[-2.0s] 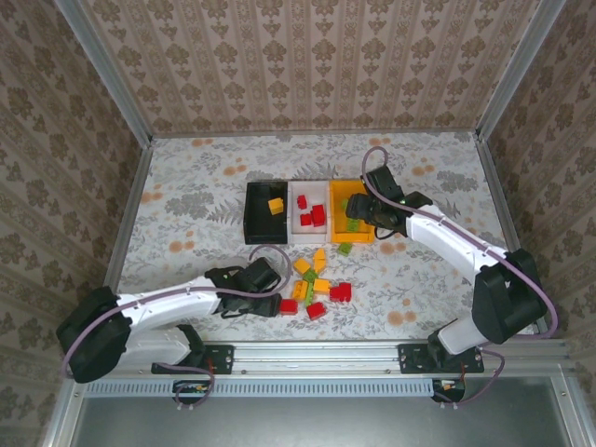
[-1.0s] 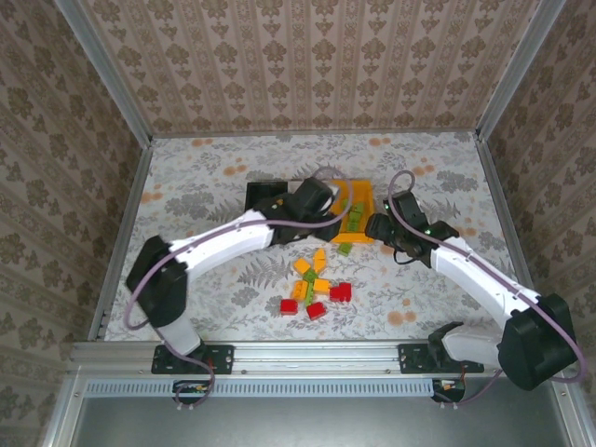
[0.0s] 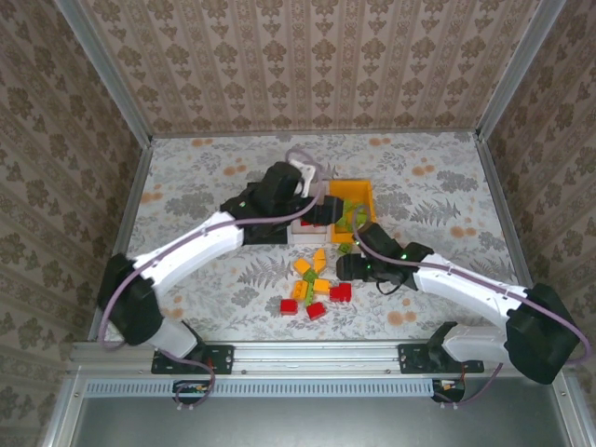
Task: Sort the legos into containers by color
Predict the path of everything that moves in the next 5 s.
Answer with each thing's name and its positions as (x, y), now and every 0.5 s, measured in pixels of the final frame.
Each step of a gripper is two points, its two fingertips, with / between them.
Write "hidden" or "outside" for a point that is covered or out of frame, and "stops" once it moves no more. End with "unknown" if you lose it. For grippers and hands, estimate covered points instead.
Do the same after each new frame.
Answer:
long red brick: (345, 291) (345, 291) (358, 289) hidden hidden hidden hidden (301, 211) stops
wide red brick: (289, 306) (289, 306) (289, 306) (289, 306) (289, 306) (289, 306) hidden hidden hidden (261, 222) hidden
robot's left gripper: (310, 199)/(340, 206) (272, 241)/(302, 246) (264, 242)/(295, 245) (260, 247)/(291, 251) (248, 258)/(279, 259) (247, 269)/(278, 271) (269, 300)/(296, 313) (276, 304)/(299, 316) (280, 303)/(292, 309) (256, 241)/(269, 243) (262, 201)/(278, 201)
robot's right gripper: (342, 269)/(366, 268) (342, 288)/(362, 286) (352, 281)/(377, 281) (357, 288)/(373, 287) (313, 232)/(324, 231) (295, 210)/(313, 210) (304, 210)/(327, 210) (318, 207)/(343, 208) (325, 209)/(349, 211) (333, 217)/(357, 220) (342, 228)/(366, 231)

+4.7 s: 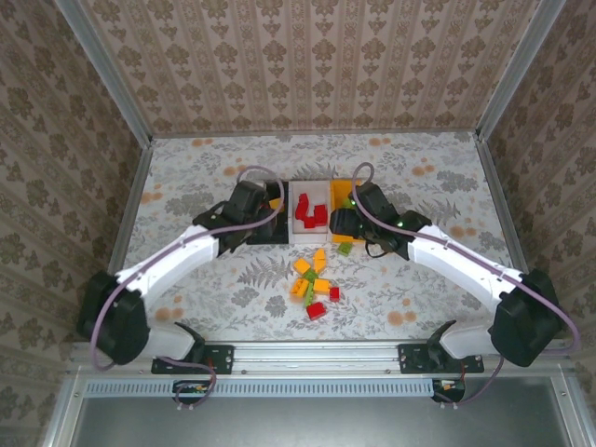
robot's left gripper: (256, 217)/(269, 217) (262, 198)/(286, 199) (270, 192)/(303, 195) (256, 235)/(288, 239) (248, 243)/(280, 245) (247, 245)/(279, 246) (245, 253)/(277, 254) (246, 261)/(278, 263) (245, 264)/(276, 266) (234, 258)/(267, 259) (208, 254)/(242, 252)
robot's right gripper: (337, 220)/(361, 223) (344, 237)/(368, 240) (333, 262)/(356, 261) (324, 291)/(343, 286) (328, 292)/(346, 287) (333, 292)/(344, 290) (335, 268)/(342, 267) (306, 211)/(314, 210) (304, 206)/(312, 206) (300, 206)/(320, 205) (261, 218)/(280, 214)

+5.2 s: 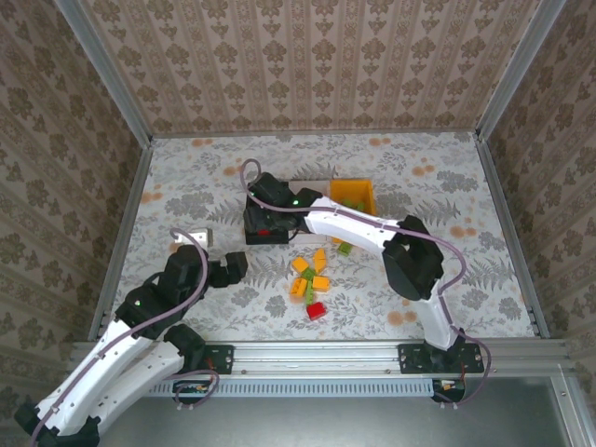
wide red brick: (263, 227) hidden hidden hidden hidden hidden hidden (300, 223) stops
long yellow brick: (298, 288) (298, 288) (298, 288) (298, 288) (298, 288) (298, 288) (298, 288) (298, 288) hidden hidden (275, 241)
robot's left gripper: (206, 257)/(240, 255) (202, 261)/(235, 258) (202, 261)/(235, 258) (201, 262)/(235, 259) (201, 262)/(235, 259) (204, 261)/(238, 258) (223, 259)/(255, 257) (262, 274)/(291, 282) (282, 280)/(303, 288) (287, 283)/(299, 288) (270, 246)/(281, 248)
robot's right gripper: (252, 219)/(271, 215) (254, 224)/(272, 220) (255, 227)/(272, 223) (259, 227)/(271, 224) (259, 225)/(269, 222) (271, 209)/(282, 207) (303, 204)/(324, 203) (321, 218)/(345, 218) (339, 224)/(363, 225) (342, 222)/(367, 223) (342, 220)/(367, 222)

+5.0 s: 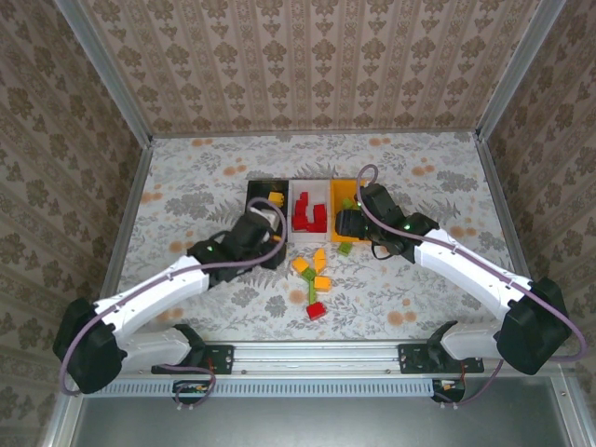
long yellow brick: (275, 241) hidden hidden hidden (269, 209) (269, 209) (269, 209) (269, 209) hidden (272, 208) (272, 208)
wide yellow brick: (300, 264) (300, 264) (300, 264) hidden hidden hidden hidden hidden hidden (274, 222) (274, 222)
robot's left gripper: (271, 247)/(281, 249) (264, 206)/(278, 207) (263, 204)/(293, 206) (284, 252)/(311, 262) (284, 262)/(302, 267) (268, 266)/(293, 272) (280, 260)/(289, 263) (258, 213)/(268, 213) (257, 205)/(285, 207) (246, 229)/(279, 231) (233, 248)/(266, 247)
robot's right gripper: (342, 220)/(367, 222) (345, 223)/(369, 225) (349, 224)/(373, 227) (350, 227)/(374, 230) (354, 225)/(379, 228) (354, 225)/(379, 228) (355, 224)/(380, 228) (357, 226)/(381, 230) (353, 236)/(378, 239) (314, 256)/(338, 255) (316, 263)/(332, 262)

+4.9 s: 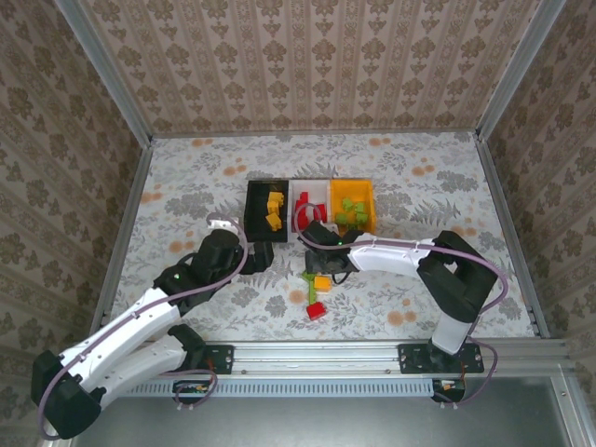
small yellow brick: hidden hidden (319, 255) (319, 255) (319, 255) hidden hidden hidden hidden (261, 216) (261, 216)
robot's left gripper: (234, 248)/(266, 246) (231, 251)/(263, 249) (223, 261)/(254, 256) (224, 265)/(255, 259) (228, 265)/(258, 260) (230, 267)/(260, 261) (228, 266)/(258, 260) (227, 267)/(257, 261) (227, 270)/(257, 264) (228, 270)/(257, 264) (233, 269)/(263, 263)
robot's right gripper: (314, 263)/(333, 261) (322, 261)/(332, 260) (276, 224)/(286, 222) (256, 207)/(273, 205) (281, 217)/(304, 216) (308, 252)/(331, 251) (315, 252)/(326, 252) (278, 219)/(288, 218) (251, 206)/(268, 202) (277, 216)/(299, 212) (317, 276)/(341, 271)

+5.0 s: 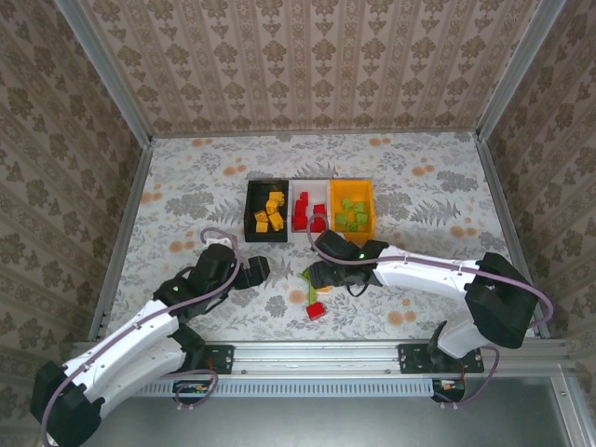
square yellow brick: (322, 283) hidden hidden hidden hidden hidden hidden (260, 206) (260, 206) hidden hidden
square green brick: (308, 274) (308, 274) (308, 274) (308, 274) (308, 274) (308, 274) hidden hidden hidden hidden (351, 217)
robot's left gripper: (233, 269)/(263, 264) (234, 268)/(263, 262) (234, 267)/(263, 262) (233, 267)/(263, 261) (233, 271)/(262, 265) (234, 273)/(264, 269) (275, 268)/(304, 275) (298, 268)/(318, 278) (303, 271)/(313, 277) (334, 229)/(343, 234) (343, 198)/(363, 205)
robot's right gripper: (317, 276)/(341, 271) (314, 281)/(336, 277) (330, 279)/(352, 277) (324, 269)/(337, 267) (263, 211)/(276, 208) (253, 199)/(275, 197) (300, 215)/(323, 214) (344, 226)/(368, 229) (353, 227)/(377, 231) (382, 234)/(406, 242) (379, 243)/(403, 250)

